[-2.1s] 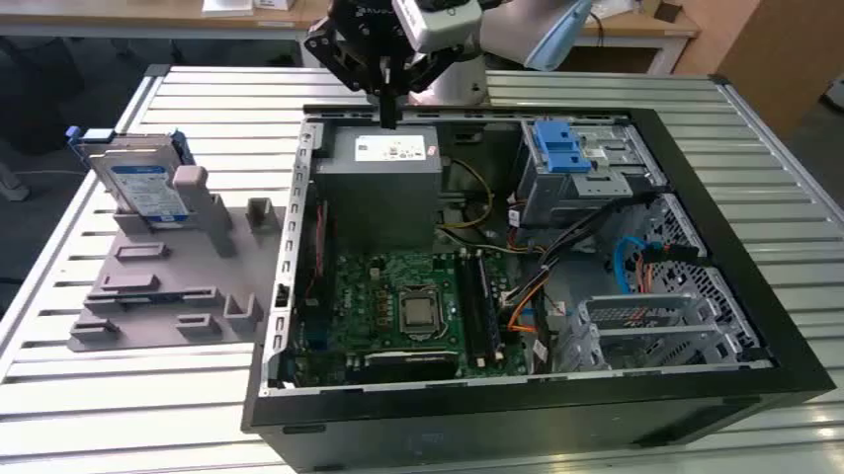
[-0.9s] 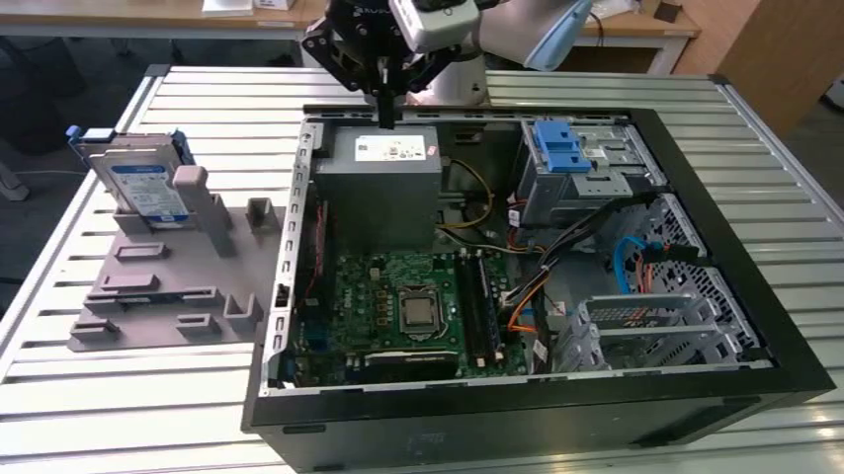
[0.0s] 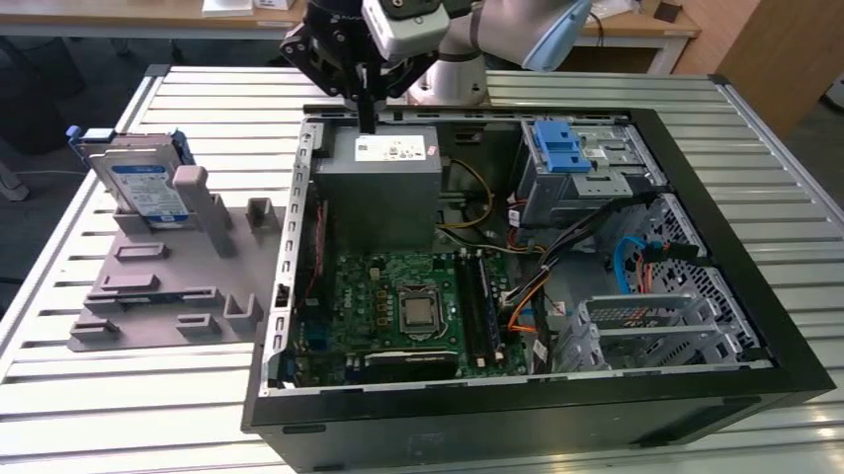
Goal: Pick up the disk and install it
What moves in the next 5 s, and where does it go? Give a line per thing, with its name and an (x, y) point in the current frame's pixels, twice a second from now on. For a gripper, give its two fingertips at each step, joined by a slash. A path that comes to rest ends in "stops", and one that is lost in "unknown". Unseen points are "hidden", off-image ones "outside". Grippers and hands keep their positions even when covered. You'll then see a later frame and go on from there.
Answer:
gripper: (372, 132)/(372, 132) (370, 132)/(370, 132) (366, 133)/(366, 133) (355, 133)/(355, 133) (342, 133)/(341, 133) (327, 133)/(327, 133) (318, 132)/(318, 132) (309, 133)/(308, 132) (300, 133)/(299, 133) (290, 133)/(290, 133) (281, 133)/(281, 133)

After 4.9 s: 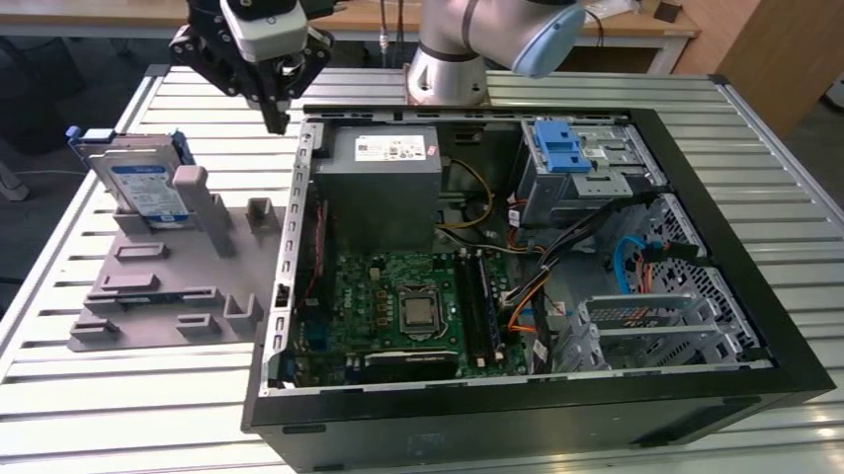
gripper: (283, 133)/(283, 133) (272, 132)/(272, 132) (259, 130)/(259, 130) (255, 126)/(254, 126) (253, 123)/(253, 123) (238, 123)/(238, 123) (227, 123)/(226, 123) (222, 124)/(222, 124) (214, 124)/(213, 124) (202, 125)/(201, 125) (192, 126)/(192, 126)

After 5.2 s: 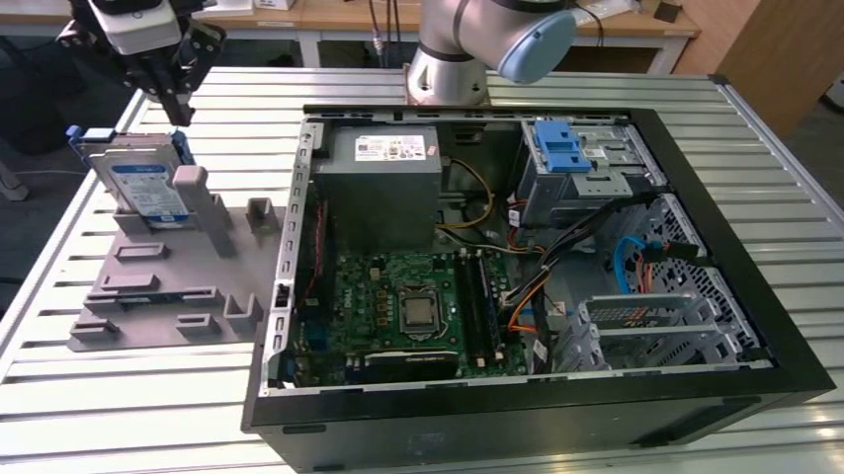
gripper: (188, 126)/(188, 126) (181, 126)/(180, 126) (174, 125)/(173, 125) (168, 126)/(167, 126) (160, 127)/(160, 127) (155, 126)/(154, 126) (148, 127)/(148, 127) (143, 128)/(142, 127) (137, 128)/(136, 128) (130, 129)/(129, 129) (123, 129)/(122, 129)

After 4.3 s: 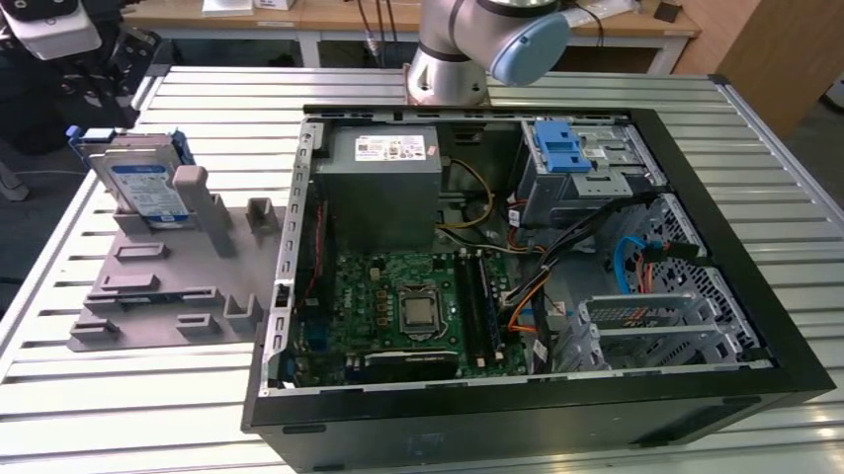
gripper: (133, 129)/(132, 129) (125, 129)/(125, 129) (118, 129)/(118, 129) (112, 130)/(112, 130) (108, 130)/(108, 130) (105, 131)/(104, 131) (100, 131)/(100, 131) (95, 130)/(94, 130) stops

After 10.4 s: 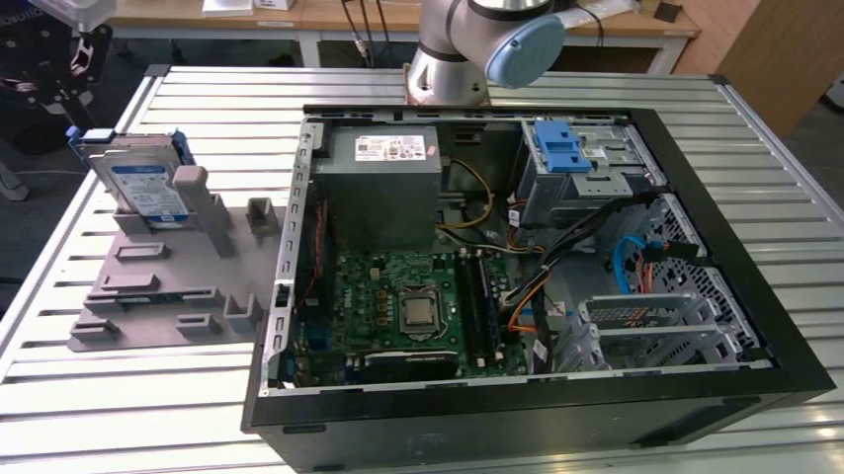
gripper: (92, 132)/(91, 132) (93, 133)/(92, 133) (93, 133)/(92, 134) (93, 134)/(92, 135) (93, 135)/(92, 135) (96, 134)/(95, 135) (104, 128)/(89, 141) (109, 123)/(84, 149) (111, 121)/(83, 154) stops

